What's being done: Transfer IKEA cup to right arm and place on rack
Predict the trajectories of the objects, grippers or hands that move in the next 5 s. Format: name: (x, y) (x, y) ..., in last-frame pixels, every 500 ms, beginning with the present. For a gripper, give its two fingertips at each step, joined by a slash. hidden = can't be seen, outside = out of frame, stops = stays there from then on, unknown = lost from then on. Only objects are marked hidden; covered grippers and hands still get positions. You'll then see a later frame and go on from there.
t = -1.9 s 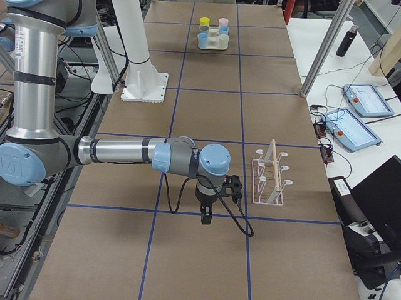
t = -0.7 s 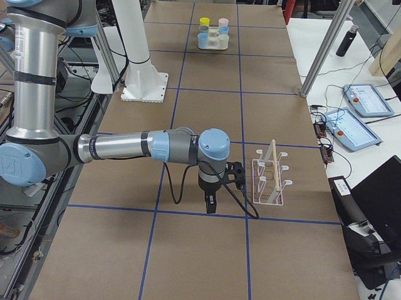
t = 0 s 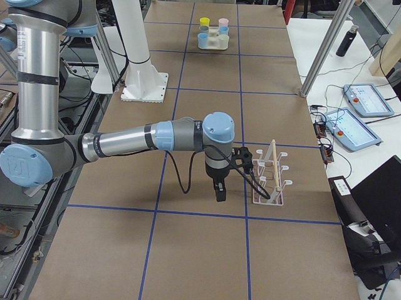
pink cup: (223, 24) (223, 24) (223, 24) (223, 24) (223, 24) (223, 24) (223, 24) (223, 24) (224, 24) (228, 18) (236, 5)
robot's left gripper: outside outside outside outside (230, 3)/(226, 9) (228, 10)/(224, 16) (227, 15)/(224, 19) (227, 17)/(224, 21) (226, 19)/(226, 20) (231, 13)/(231, 13) outside
robot's right gripper: (216, 176)/(221, 197) (228, 164)/(234, 184) (230, 161)/(239, 180) (224, 151)/(233, 170) (225, 146)/(234, 165) (225, 146)/(234, 165) (225, 146)/(234, 165) (225, 147)/(234, 165) (225, 146)/(234, 165) (227, 144)/(236, 163) (234, 133)/(247, 148)

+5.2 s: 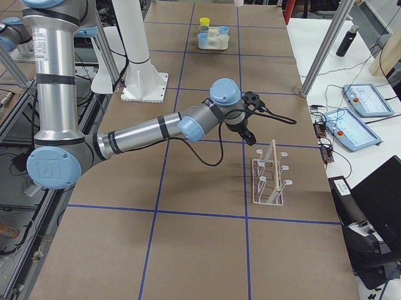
pink cup: (239, 1) (237, 5) (234, 13) (229, 24) (224, 35) (224, 38) (223, 41) (222, 42) (222, 42) (222, 44) (223, 47)
robot's left gripper: outside outside (229, 13)/(230, 13) (223, 27)/(223, 27) (221, 32)/(221, 32) (221, 35)/(221, 35) (219, 37)/(220, 37) stops
robot's right gripper: (236, 127)/(250, 142) (239, 113)/(254, 124) (240, 90)/(256, 98) (235, 71)/(250, 76) (224, 59)/(239, 62) (218, 56)/(233, 58) (215, 53)/(230, 55) (214, 52)/(229, 53) (213, 51)/(228, 52) stops

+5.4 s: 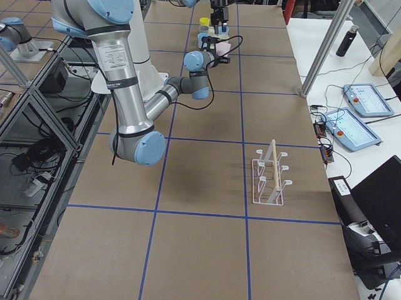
pink cup: (223, 49) (246, 67) (266, 95) (285, 128) (295, 145) (303, 158) (298, 160) (294, 162) (293, 163) (291, 164) (290, 165)
robot's left gripper: (218, 35)/(224, 33) (221, 30)/(226, 30) (224, 16)/(225, 19) (225, 4)/(224, 8) stops
robot's right gripper: (217, 59)/(228, 60) (237, 80)/(249, 82) (259, 107)/(273, 106) (279, 136)/(294, 131) (302, 162)/(317, 153) (301, 169)/(314, 160) (295, 170)/(308, 161) (292, 173)/(305, 165) (290, 174)/(302, 166) stops

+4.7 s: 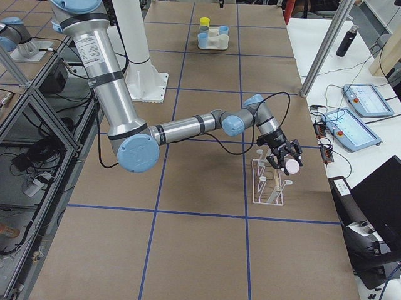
pink cup: (290, 165) (289, 165) (288, 166) (285, 169) (283, 172) stops
robot's left gripper: (223, 4)/(222, 7) (224, 4)/(222, 7) (224, 4)/(223, 7) (224, 4)/(223, 7) (224, 4)/(223, 7) (225, 3)/(224, 7) (225, 11)/(223, 16) (226, 19)/(224, 25) (227, 28)/(224, 34) (228, 33)/(225, 37) (227, 34)/(226, 38)
robot's right gripper: (289, 175)/(300, 167) (288, 175)/(299, 167) (286, 174)/(299, 166) (284, 173)/(300, 162) (289, 159)/(307, 147) (269, 134)/(289, 129) (254, 100)/(270, 106) (243, 82)/(254, 92) (240, 78)/(251, 88) stops

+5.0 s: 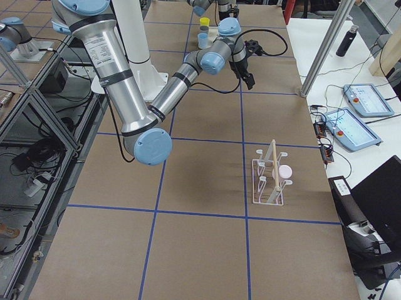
white cup: hidden hidden hidden (234, 19) (231, 21) (227, 23) (222, 25) (221, 27) stops
robot's left gripper: (227, 34)/(226, 38) (225, 37)/(225, 37) (229, 27)/(229, 27) (233, 19)/(233, 19) (231, 16)/(231, 16) (223, 22)/(223, 21) (219, 26)/(219, 26) (218, 28)/(219, 28) (219, 30)/(219, 29) stops
robot's right gripper: (239, 78)/(250, 89) (239, 78)/(250, 88) (239, 76)/(251, 86) (239, 69)/(252, 77) (234, 57)/(247, 63) (223, 50)/(238, 52) (213, 45)/(228, 46) (210, 43)/(225, 43) (209, 41)/(225, 41) stops

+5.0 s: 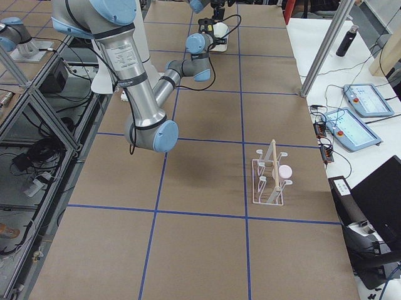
white cup: (221, 30) (223, 33) (226, 36) (247, 65) (269, 94) (288, 121) (294, 142) (300, 163) (303, 179) (299, 180) (296, 182)
robot's left gripper: (219, 31)/(219, 31) (219, 31)/(222, 28) (222, 25)/(228, 19) (228, 20)/(230, 18) (230, 11)/(228, 13) (230, 6)/(227, 9) stops
robot's right gripper: (210, 41)/(223, 41) (212, 42)/(222, 42) (219, 48)/(230, 49) (244, 61)/(256, 62) (271, 89)/(285, 85) (285, 131)/(300, 122) (299, 164)/(313, 153) (305, 187)/(317, 176) (301, 189)/(312, 178) (297, 190)/(308, 179) (295, 193)/(306, 182)

